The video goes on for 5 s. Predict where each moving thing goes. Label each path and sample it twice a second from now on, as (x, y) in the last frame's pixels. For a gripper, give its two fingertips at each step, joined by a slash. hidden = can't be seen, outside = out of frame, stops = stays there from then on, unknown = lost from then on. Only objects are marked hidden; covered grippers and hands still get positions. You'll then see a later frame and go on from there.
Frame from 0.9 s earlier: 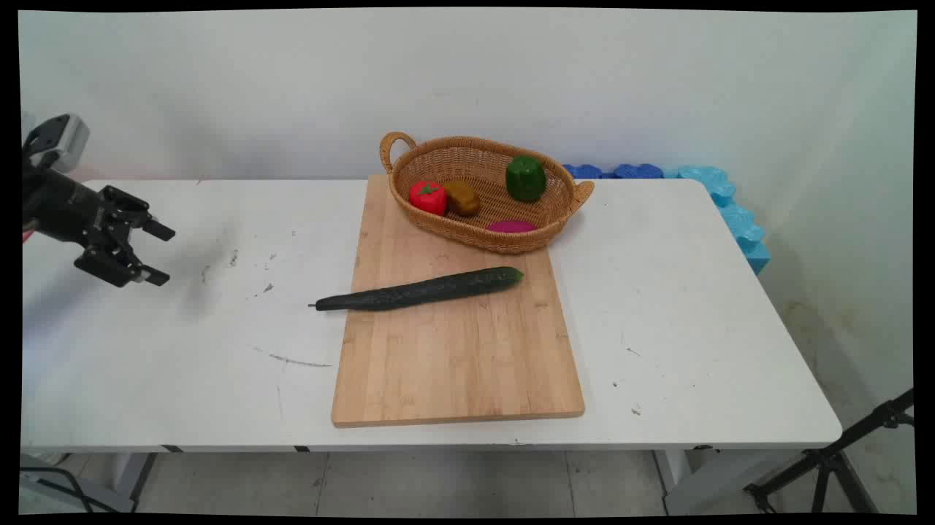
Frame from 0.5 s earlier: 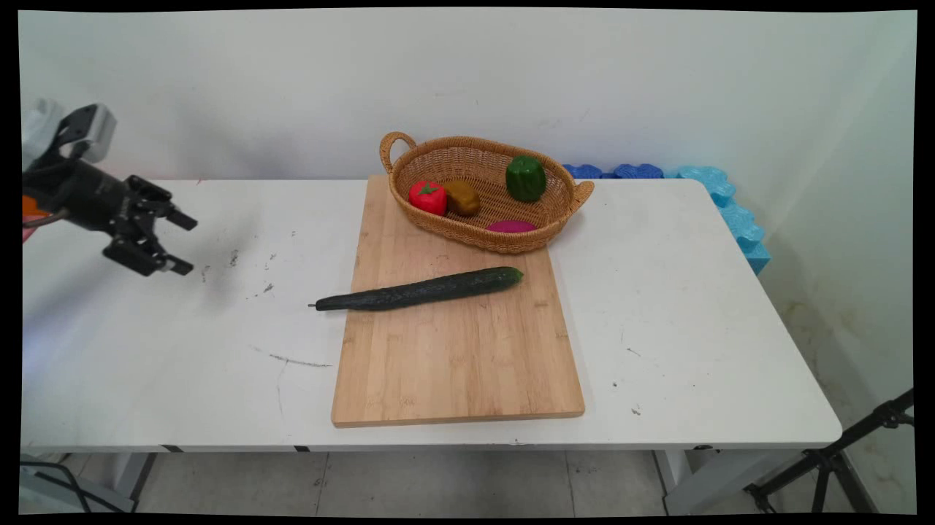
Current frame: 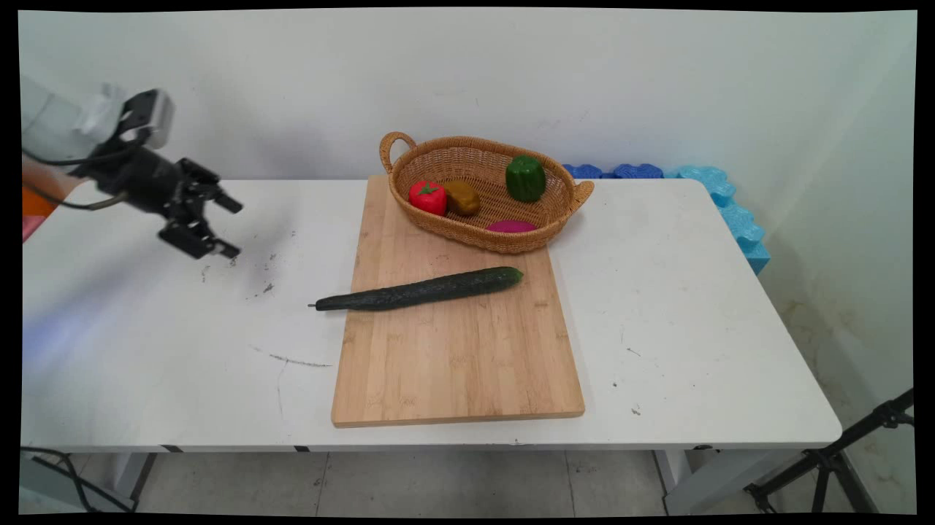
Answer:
brown potato: (462, 198) (462, 198) (462, 198) (462, 198) (462, 198) (462, 198) (462, 198) (462, 198) (462, 197) (466, 182) (468, 177)
black robot gripper: (237, 254)/(241, 209) (297, 229)/(299, 184) (359, 211)/(360, 165) (420, 193)/(422, 147) (448, 196)/(451, 152) (454, 212)/(462, 167) (458, 217)/(468, 174) (462, 215)/(471, 180) (466, 213)/(473, 185) (472, 199)/(479, 172) (476, 195)/(482, 168)

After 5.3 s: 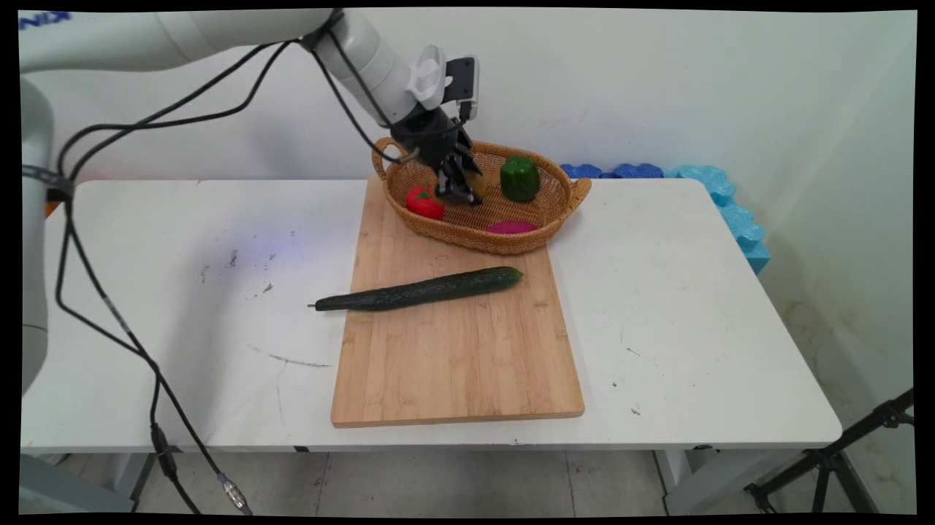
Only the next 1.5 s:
brown potato: (466, 184) (470, 230) (473, 277) (476, 321)
black robot gripper: (476, 203)/(481, 174) (484, 247)/(486, 217) (492, 291)/(491, 260) (500, 332)/(495, 300)

